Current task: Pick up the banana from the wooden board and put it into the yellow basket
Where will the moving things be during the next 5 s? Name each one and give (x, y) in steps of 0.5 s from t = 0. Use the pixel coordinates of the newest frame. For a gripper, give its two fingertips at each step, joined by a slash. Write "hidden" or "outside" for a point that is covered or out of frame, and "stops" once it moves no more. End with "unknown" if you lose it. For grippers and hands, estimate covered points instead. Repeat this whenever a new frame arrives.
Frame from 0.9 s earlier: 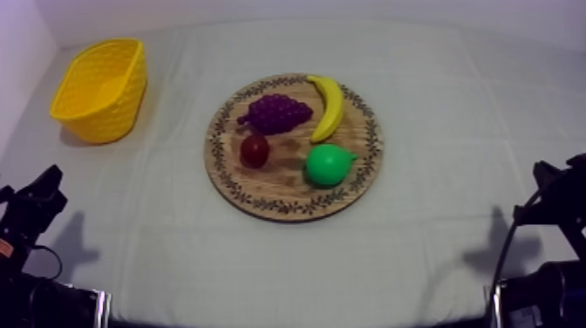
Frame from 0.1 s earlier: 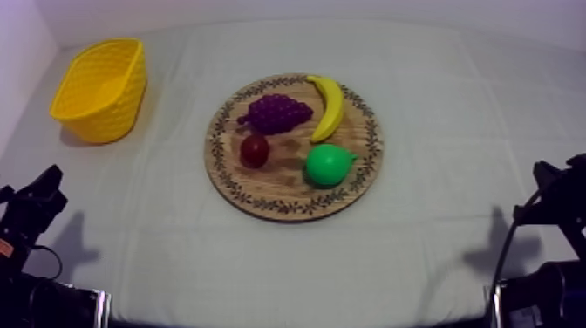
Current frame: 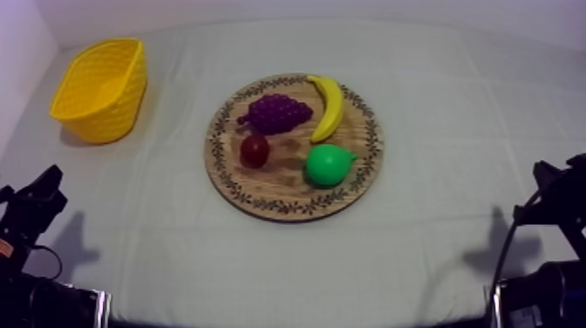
robot's left gripper: (59, 171)/(59, 171) (62, 172)/(62, 172) (36, 139)/(36, 139) (24, 28)/(24, 28) outside (288, 16)/(288, 16) (314, 52)/(318, 52) (287, 70)/(351, 71) (299, 98)/(358, 96) (313, 117)/(368, 110) (316, 119)/(359, 113)

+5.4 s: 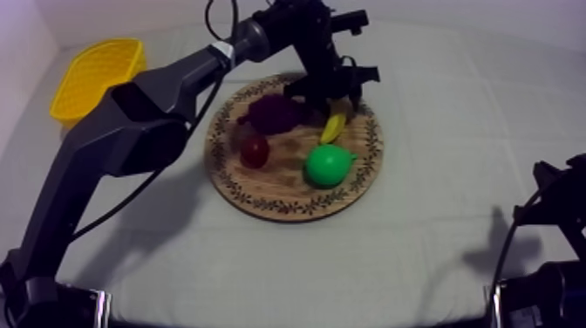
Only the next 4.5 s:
yellow banana: (336, 109) (327, 81) (251, 25) (130, 23) (91, 52) hidden hidden hidden hidden hidden
robot's left gripper: (323, 113)/(352, 109) (324, 96)/(343, 93) outside (119, 9)/(137, 3) (79, 62)/(97, 57) (62, 64)/(97, 53) (43, 69)/(48, 67) (40, 138)/(41, 138) (63, 178)/(63, 178) (69, 174)/(69, 174)

